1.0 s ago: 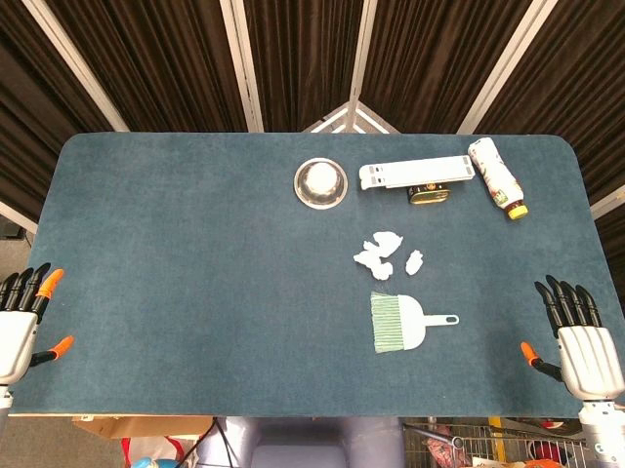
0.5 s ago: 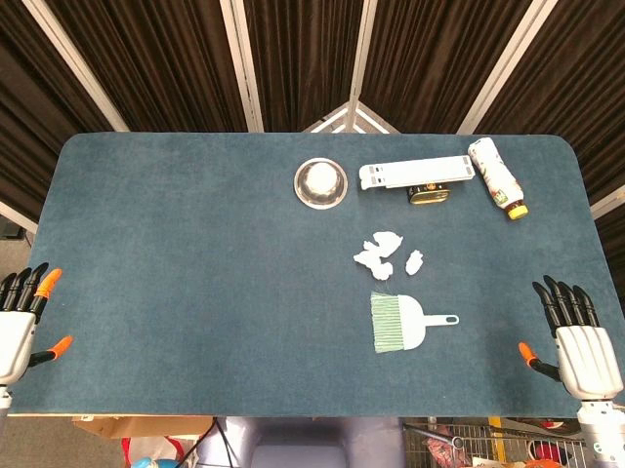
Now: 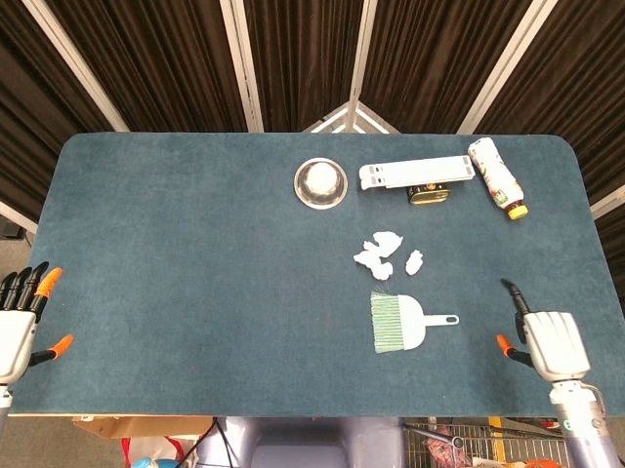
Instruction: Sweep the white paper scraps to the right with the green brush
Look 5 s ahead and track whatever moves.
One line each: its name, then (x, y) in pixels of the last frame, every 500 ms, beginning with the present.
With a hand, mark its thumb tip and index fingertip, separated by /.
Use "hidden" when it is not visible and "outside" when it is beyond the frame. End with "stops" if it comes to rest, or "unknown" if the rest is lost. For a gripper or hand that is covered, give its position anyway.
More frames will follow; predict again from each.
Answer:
green hand brush: (406, 322) (406, 322) (406, 322) (406, 322) (406, 323) (403, 314) (392, 288) (382, 264) (407, 252) (437, 241) (393, 255)
crumpled white paper scrap: (367, 258) (367, 258) (367, 258) (367, 258) (367, 258) (367, 258) (367, 258) hidden hidden (428, 261) hidden
round white paper scrap: (382, 271) (382, 271) (382, 271) (382, 271) (382, 271) (382, 271) (382, 271) hidden hidden (406, 288) (406, 288)
right robot hand: (498, 336)/(503, 280) (463, 333)/(459, 298) (443, 330)/(441, 302) (436, 329)/(435, 307) (433, 329)/(434, 311) (430, 319)/(431, 301) (421, 292)/(420, 273) (409, 267)/(406, 246) (433, 257)/(429, 237) (466, 247)/(462, 226) (415, 258)/(411, 237)

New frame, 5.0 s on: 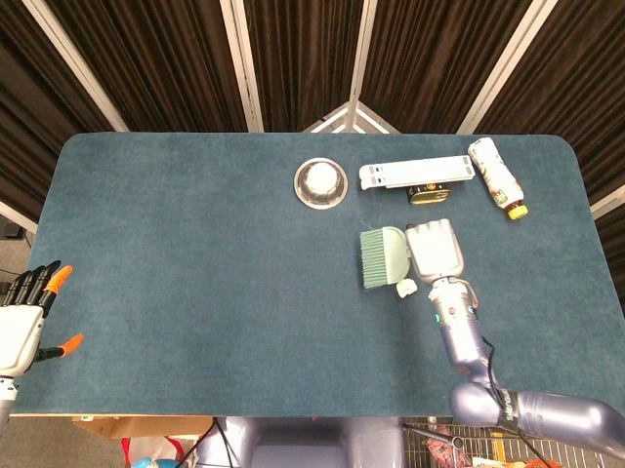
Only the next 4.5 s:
green hand brush: (393, 255) (394, 256) (457, 236) (437, 265) (428, 287) (448, 262) (472, 235) (442, 291) (418, 322) (422, 322)
round white paper scrap: (406, 288) (406, 288) (406, 288) (406, 288) (405, 288) (417, 271) (423, 267) hidden (423, 267) (423, 267)
right robot hand: (415, 258)/(411, 237) (413, 256)/(408, 238) (473, 241)/(471, 221) (454, 267)/(449, 246) (442, 286)/(436, 265) (466, 263)/(462, 243) (490, 243)/(488, 219) (475, 296)/(466, 266) (452, 327)/(441, 290) (472, 325)/(456, 271)

